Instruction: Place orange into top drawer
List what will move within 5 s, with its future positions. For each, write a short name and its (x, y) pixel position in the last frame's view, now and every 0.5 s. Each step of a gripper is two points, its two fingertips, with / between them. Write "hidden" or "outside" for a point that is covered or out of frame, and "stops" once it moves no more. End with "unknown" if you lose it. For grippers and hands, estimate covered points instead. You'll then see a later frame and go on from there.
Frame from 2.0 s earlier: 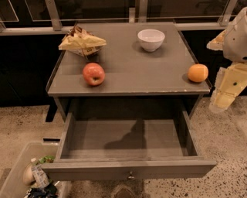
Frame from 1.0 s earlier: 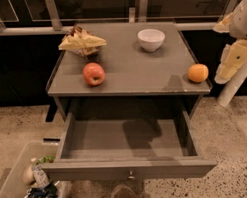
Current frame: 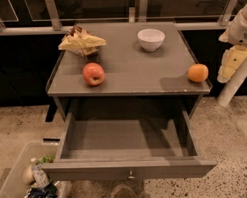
orange: (198, 73) (198, 73) (198, 73) (198, 73) (198, 73) (198, 75) (198, 75) (198, 77) (201, 82) (204, 87) (201, 102)
robot gripper with yellow fingers: (222, 80)/(220, 39) (215, 86)/(212, 49) (212, 89)/(208, 53) (206, 93)/(199, 57) (203, 94)/(196, 59) (200, 89)/(196, 65) (199, 86)/(196, 68) (200, 88)/(197, 69) (203, 94)/(200, 74) (206, 100)/(202, 78) (202, 115)/(199, 92)

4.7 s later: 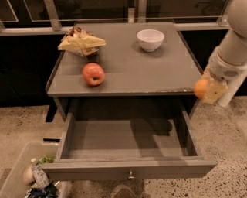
orange: (205, 89) (199, 108) (192, 119) (181, 127) (161, 135) (146, 138) (141, 130) (138, 133) (131, 136) stops
robot gripper with yellow fingers: (206, 102)/(203, 80) (200, 121)/(197, 99) (194, 133)/(190, 109) (184, 141)/(179, 116) (164, 149)/(159, 125) (149, 151)/(144, 128) (143, 142)/(139, 120) (139, 144)/(136, 124) (132, 146)/(131, 128) stops

